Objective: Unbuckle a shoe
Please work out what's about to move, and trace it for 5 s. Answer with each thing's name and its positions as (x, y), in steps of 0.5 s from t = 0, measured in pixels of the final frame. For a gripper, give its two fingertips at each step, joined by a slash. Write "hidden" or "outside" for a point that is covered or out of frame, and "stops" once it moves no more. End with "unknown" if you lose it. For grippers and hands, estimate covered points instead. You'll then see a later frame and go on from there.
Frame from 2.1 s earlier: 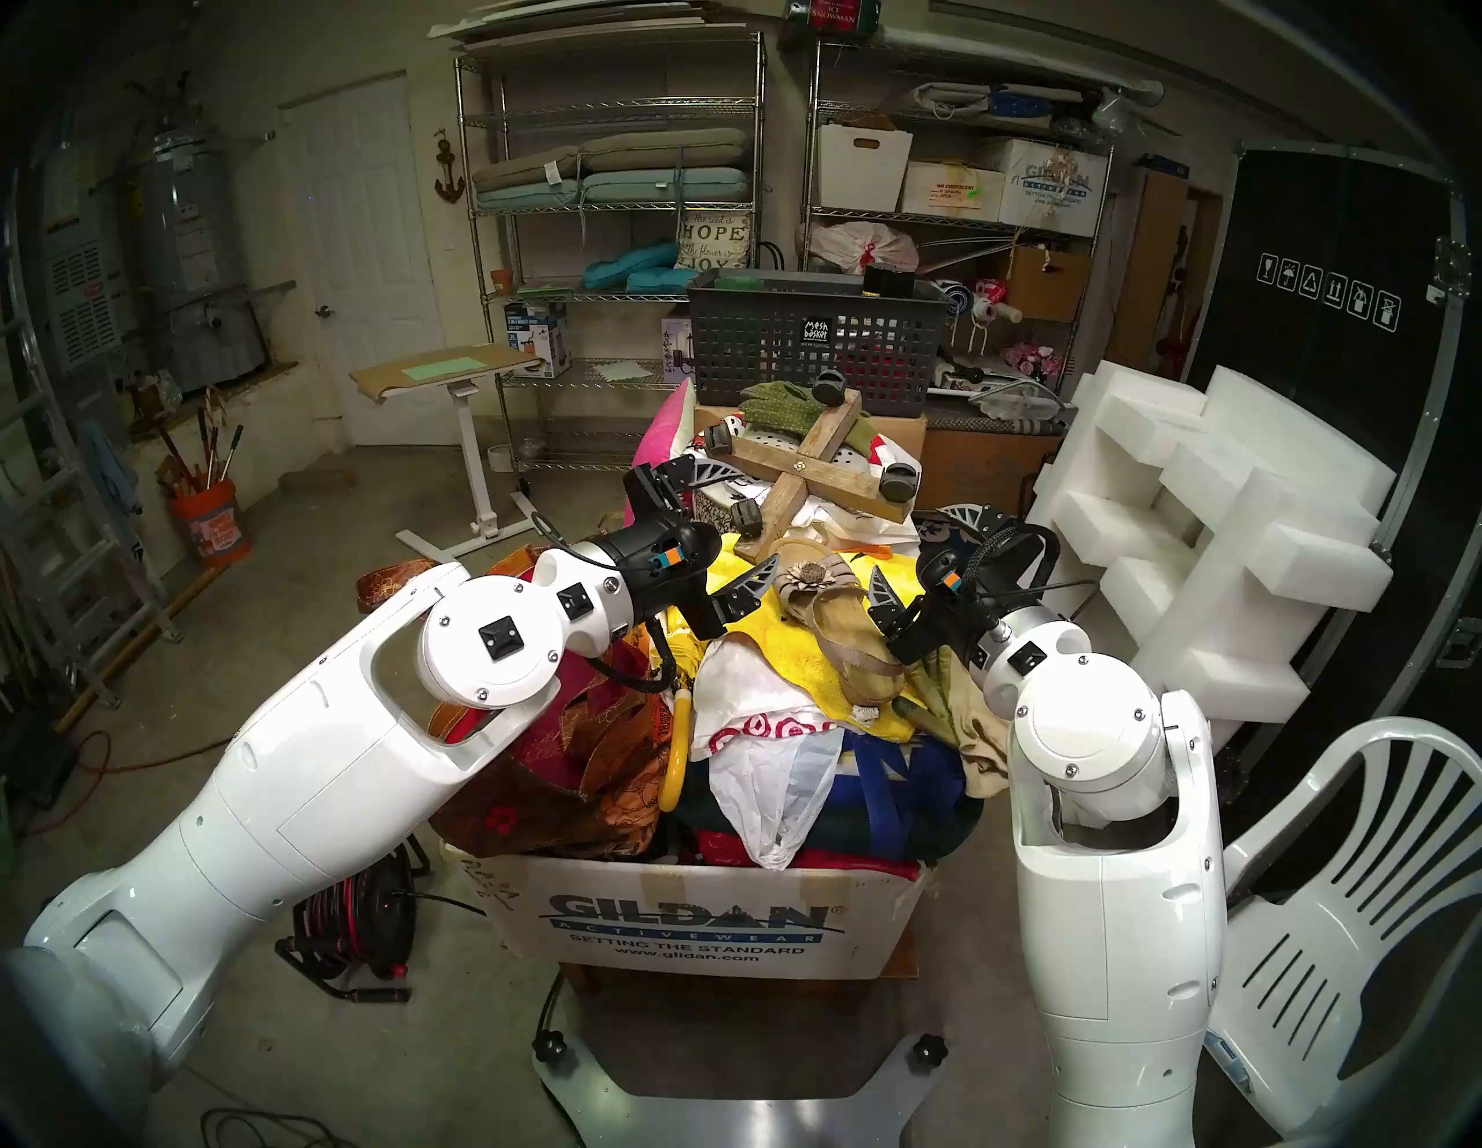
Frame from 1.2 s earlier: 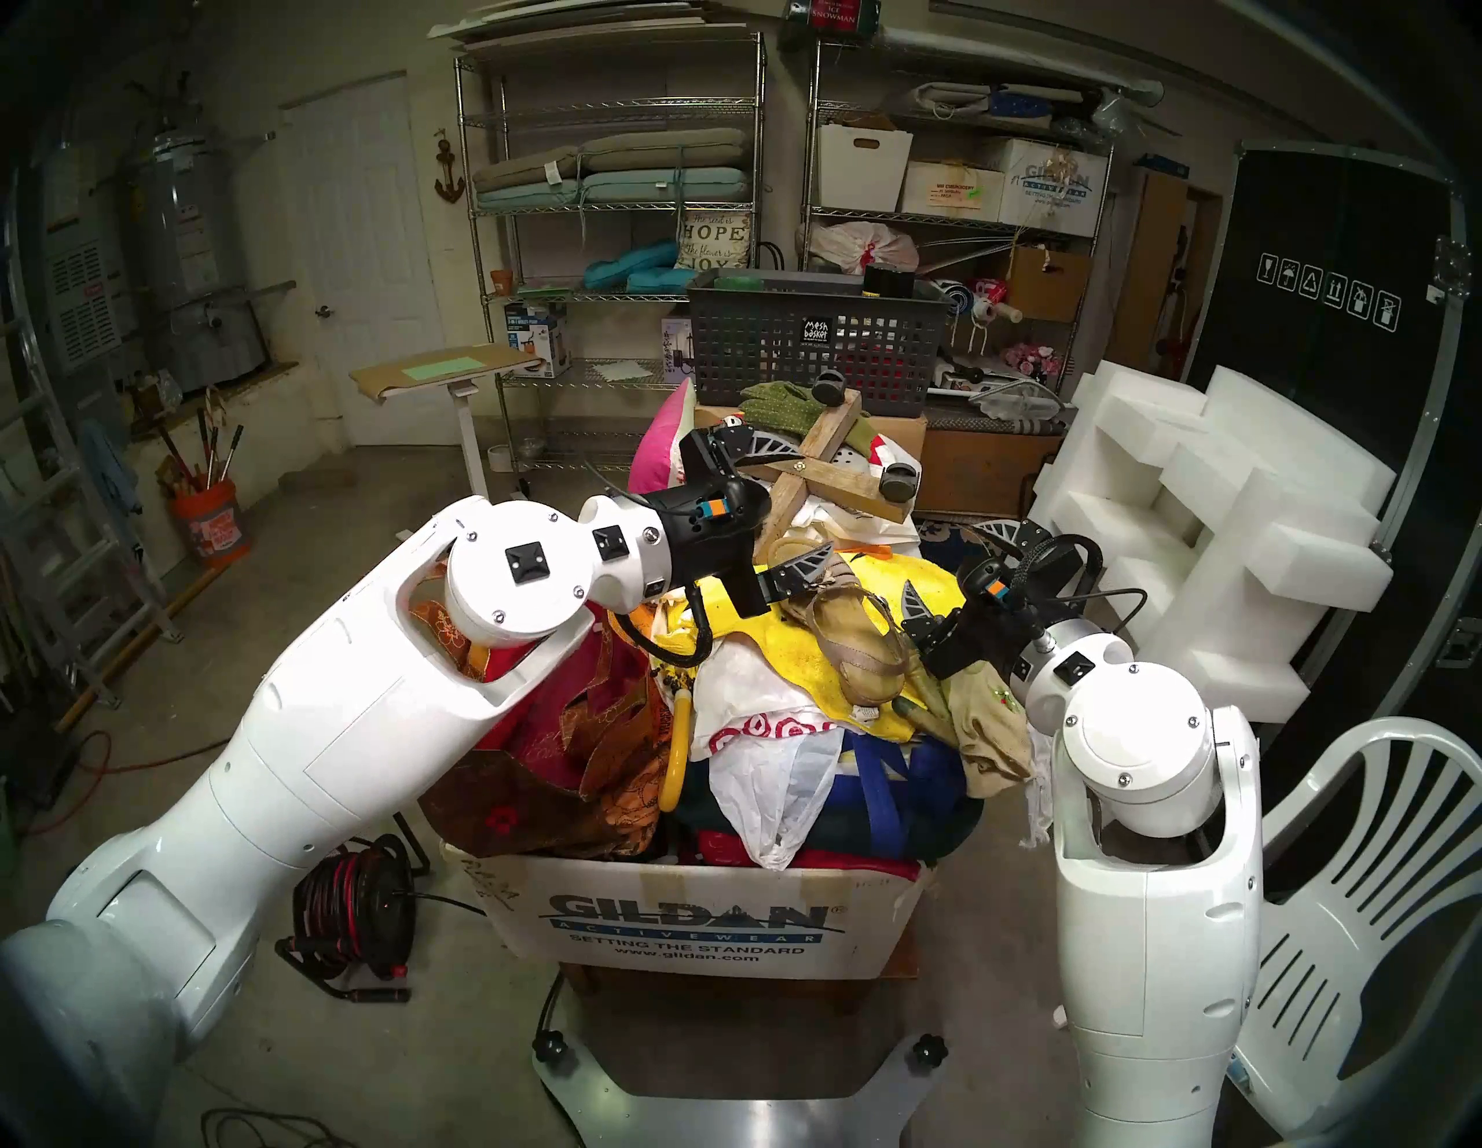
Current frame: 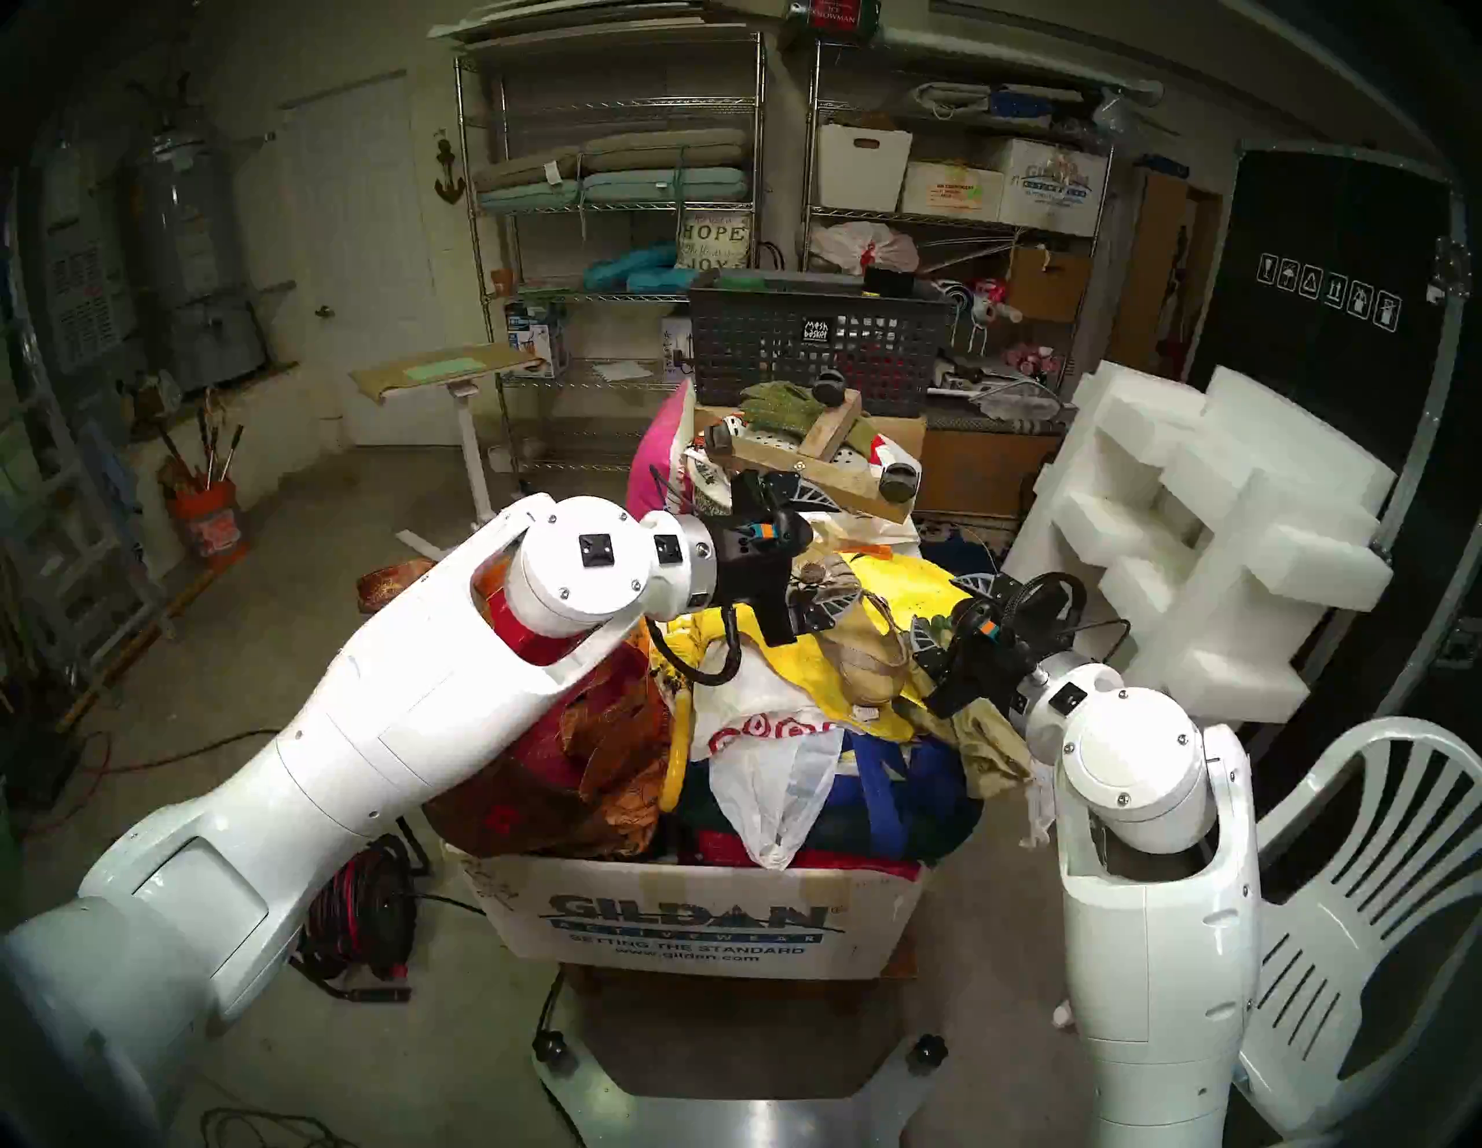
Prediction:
robot's left gripper: (842, 508)/(861, 589) (841, 528)/(856, 606) (844, 522)/(860, 601) (847, 531)/(860, 608) (853, 574)/(860, 648) (856, 572)/(862, 633) (849, 593)/(853, 630) (836, 595)/(841, 644) (853, 580)/(859, 631) (833, 598)/(838, 643) (838, 599)/(840, 621)
robot's right gripper: (958, 574)/(910, 621) (953, 581)/(916, 617) (972, 571)/(914, 625) (970, 570)/(912, 625) (955, 587)/(902, 644) (920, 610)/(894, 645) (909, 613)/(881, 655) stops

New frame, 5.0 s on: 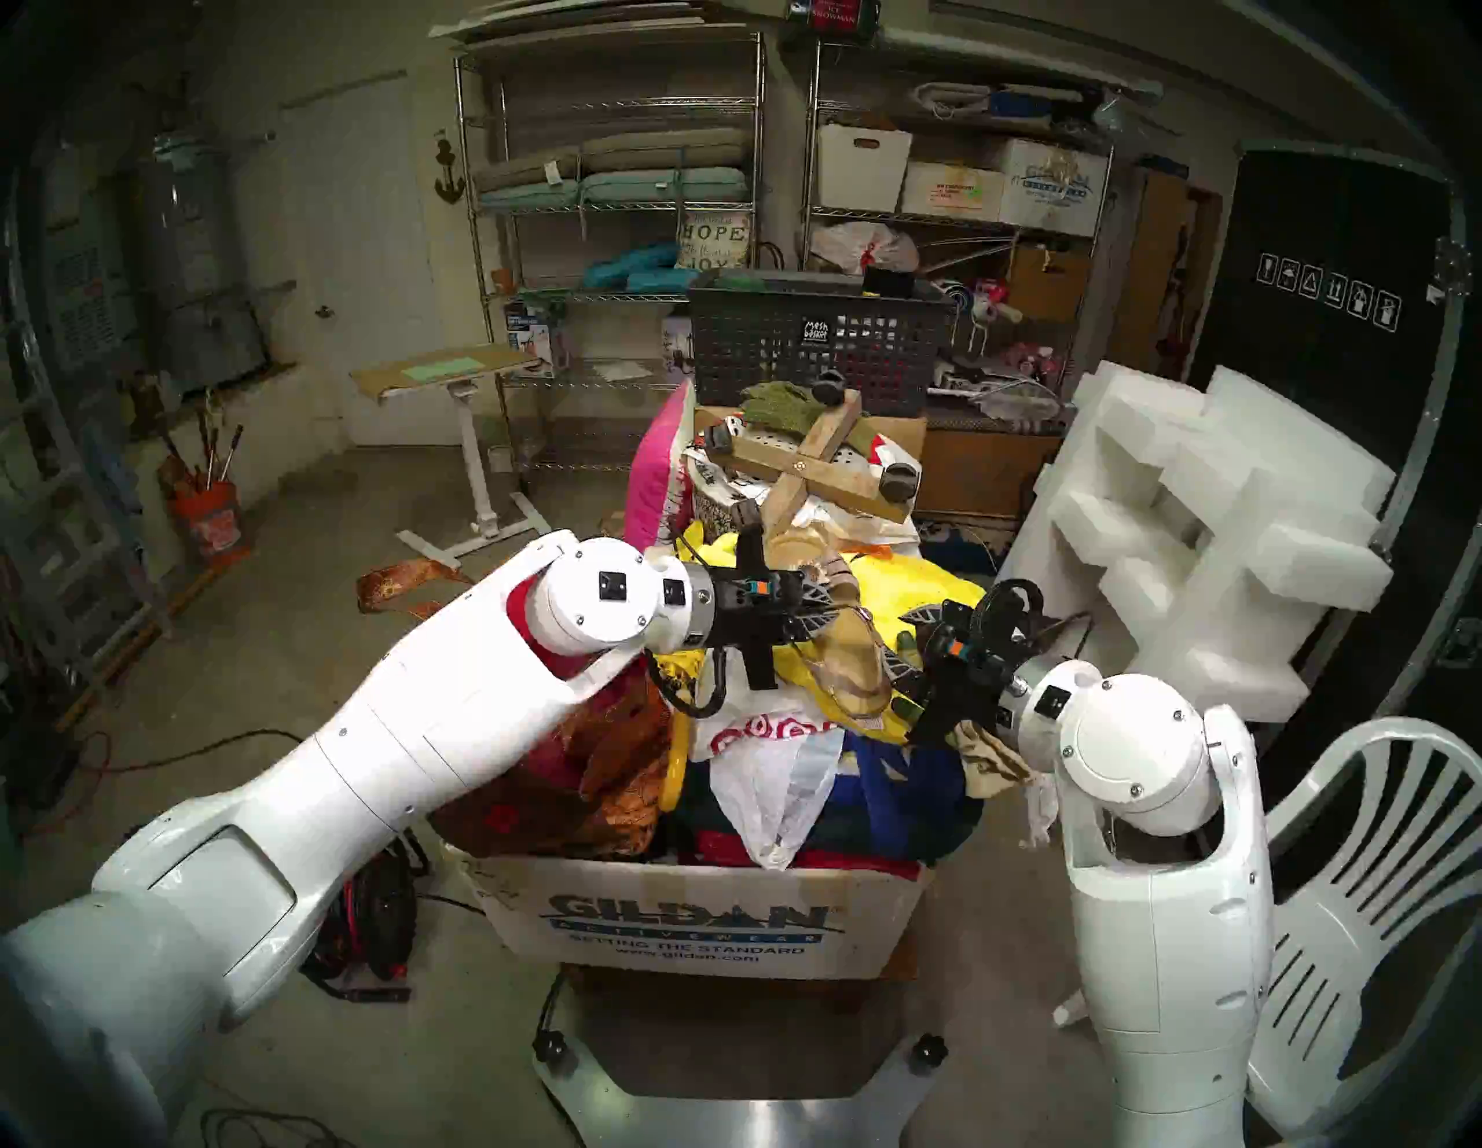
robot's right gripper: (904, 613)/(881, 649) (893, 622)/(872, 658) (887, 624)/(866, 665) (885, 616)/(861, 660) (915, 607)/(894, 643) (938, 613)/(916, 649) (916, 631)/(895, 668) (913, 631)/(892, 668) (892, 634)/(872, 672) (889, 624)/(873, 653) (893, 618)/(878, 645)

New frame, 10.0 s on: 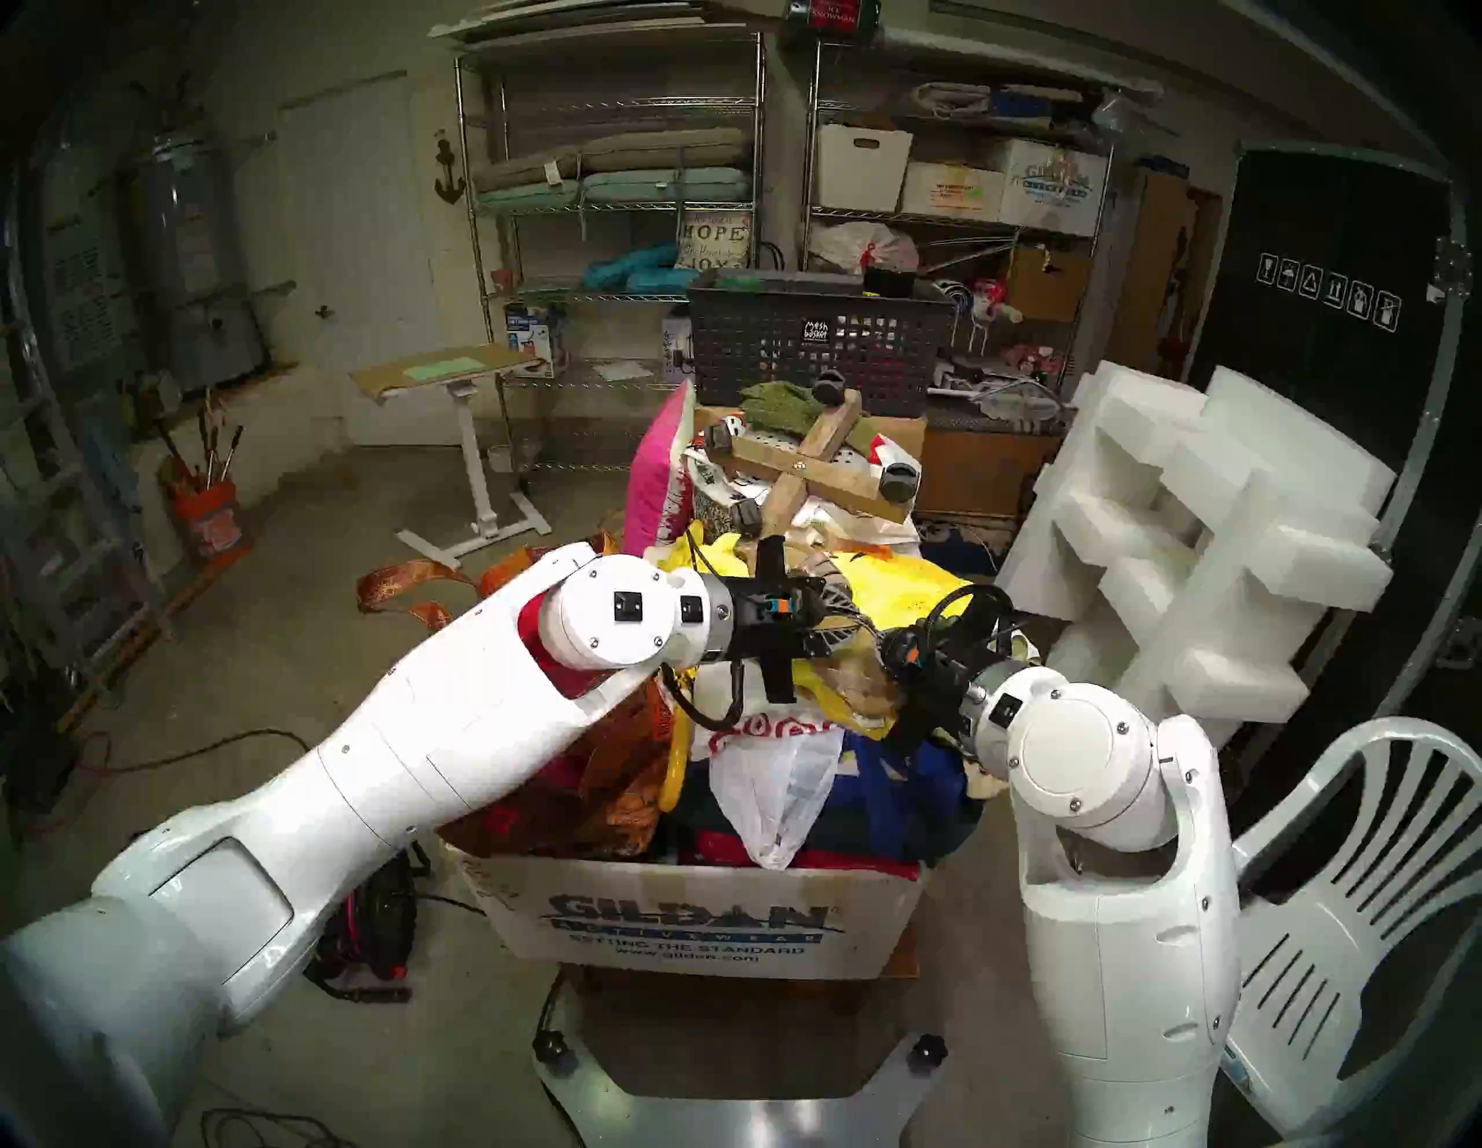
robot's right gripper: (879, 635)/(877, 637) (878, 635)/(877, 638) (876, 637)/(875, 640) (874, 635)/(873, 638) (870, 635)/(867, 639) (893, 602)/(883, 616) (897, 620)/(888, 634) (909, 620)/(898, 637) (895, 626)/(884, 646) stops

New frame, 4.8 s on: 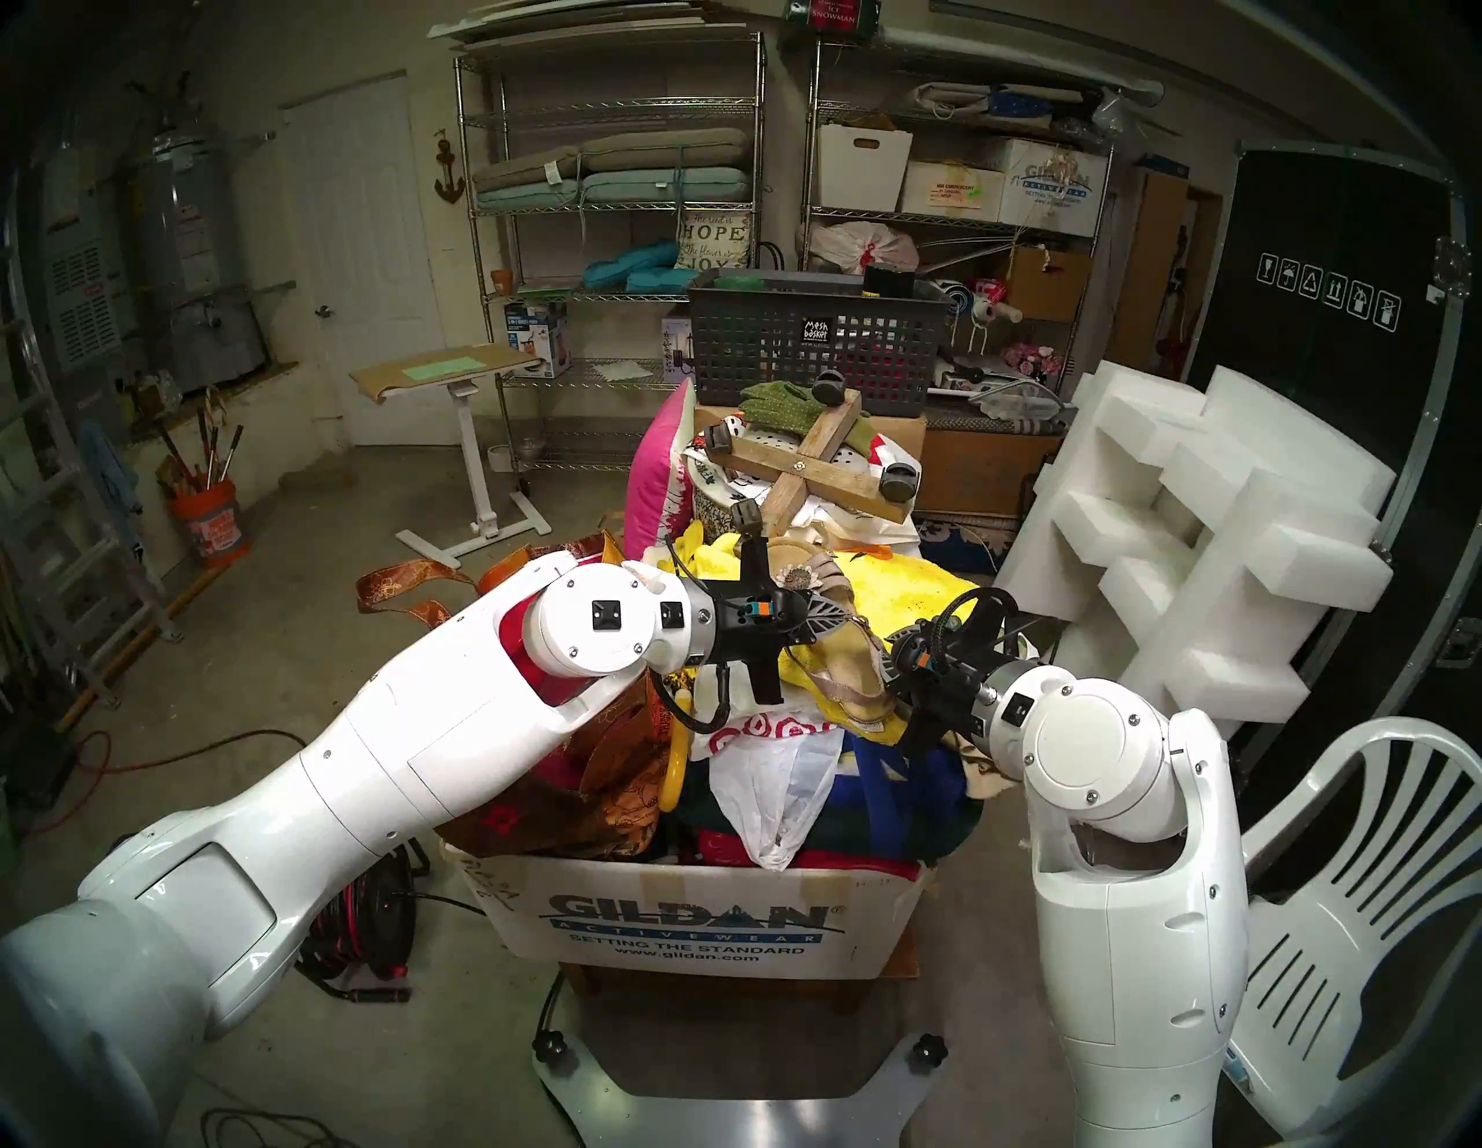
robot's right gripper: (892, 632)/(879, 655) (878, 627)/(865, 651) (875, 617)/(861, 641) (881, 598)/(859, 635) (886, 590)/(862, 629) (895, 593)/(860, 651) (906, 571)/(871, 626) (904, 566)/(869, 621) (919, 562)/(885, 615) (925, 550)/(890, 604) (926, 573)/(893, 624)

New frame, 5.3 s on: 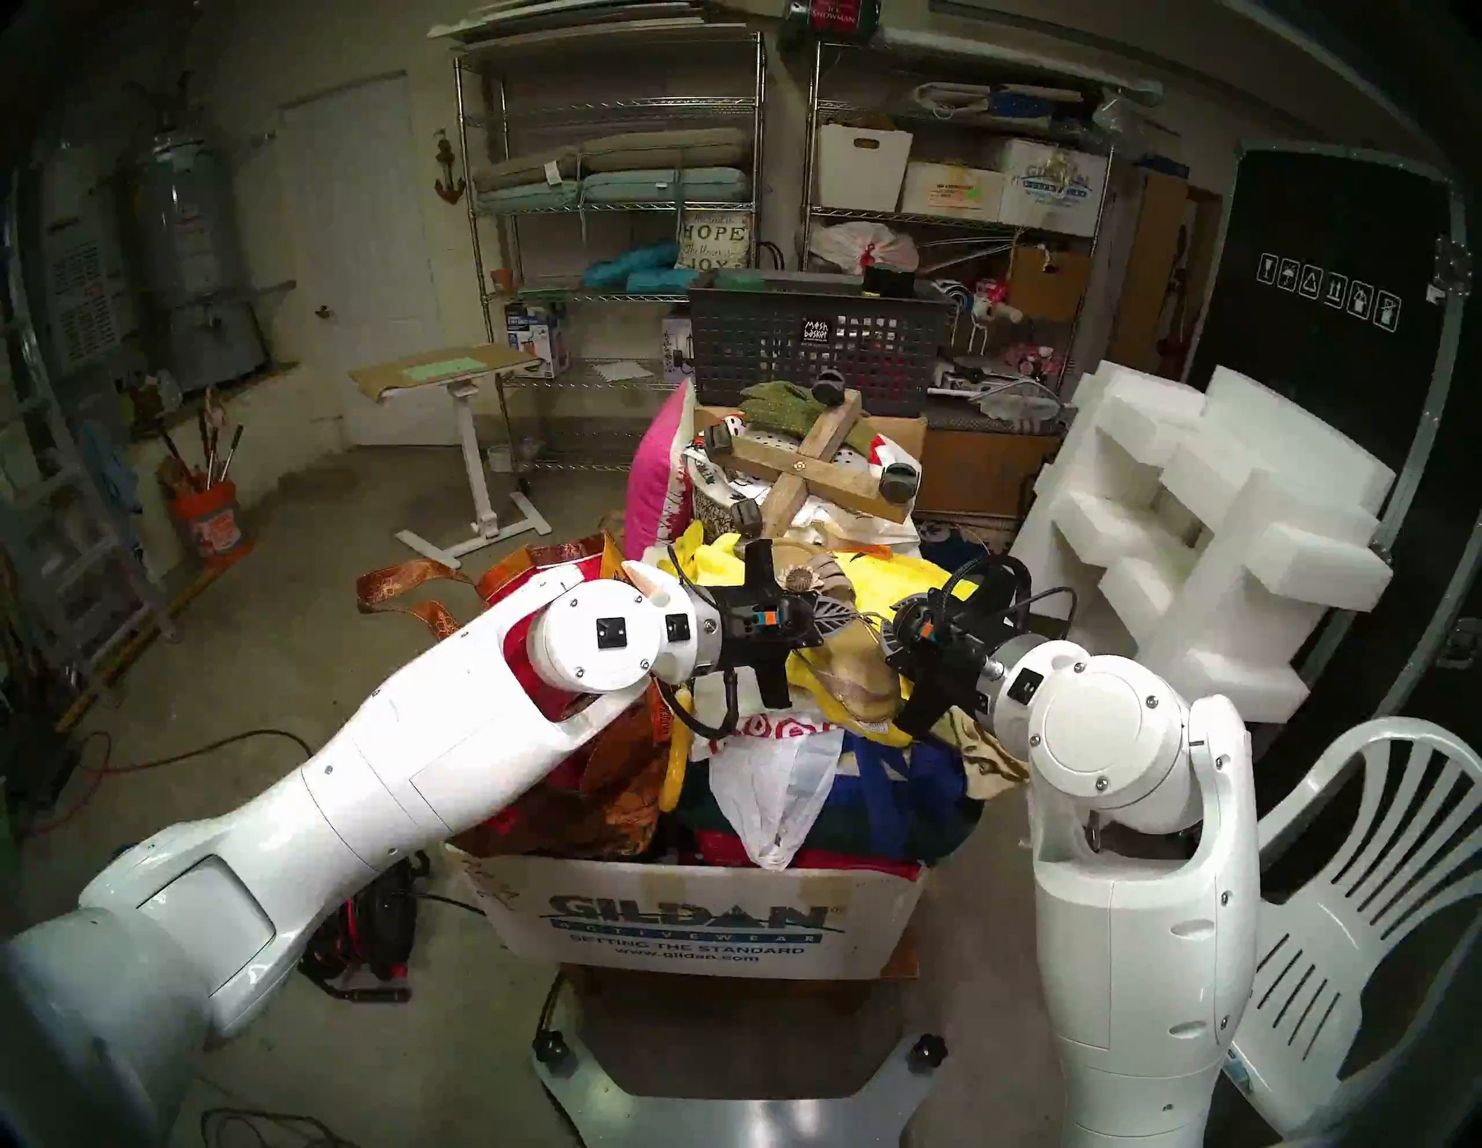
robot's right gripper: (899, 599)/(882, 627) (884, 609)/(869, 635) (882, 619)/(867, 644) (874, 618)/(859, 644) (872, 616)/(856, 643) (871, 624)/(869, 626) (877, 623)/(876, 625) (881, 625)/(880, 628) (873, 624)/(872, 627) stops

